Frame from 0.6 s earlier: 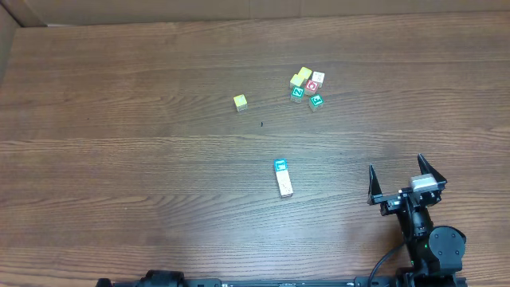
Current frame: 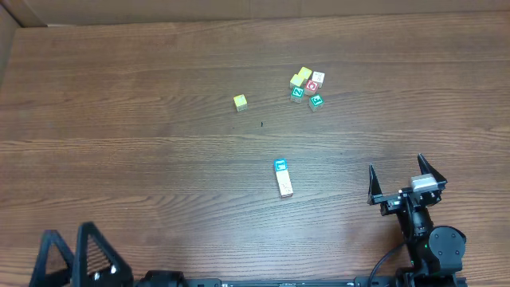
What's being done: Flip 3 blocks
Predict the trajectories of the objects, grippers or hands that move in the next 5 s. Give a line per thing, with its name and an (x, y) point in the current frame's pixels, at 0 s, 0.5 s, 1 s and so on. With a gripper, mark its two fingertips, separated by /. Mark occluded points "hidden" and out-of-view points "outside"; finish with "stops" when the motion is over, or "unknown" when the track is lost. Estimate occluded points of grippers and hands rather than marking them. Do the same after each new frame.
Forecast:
robot's left gripper: (53, 228)/(84, 219) (85, 167)/(128, 172) (127, 158)/(163, 155) (146, 169)/(183, 161) (154, 169)/(196, 169) stops

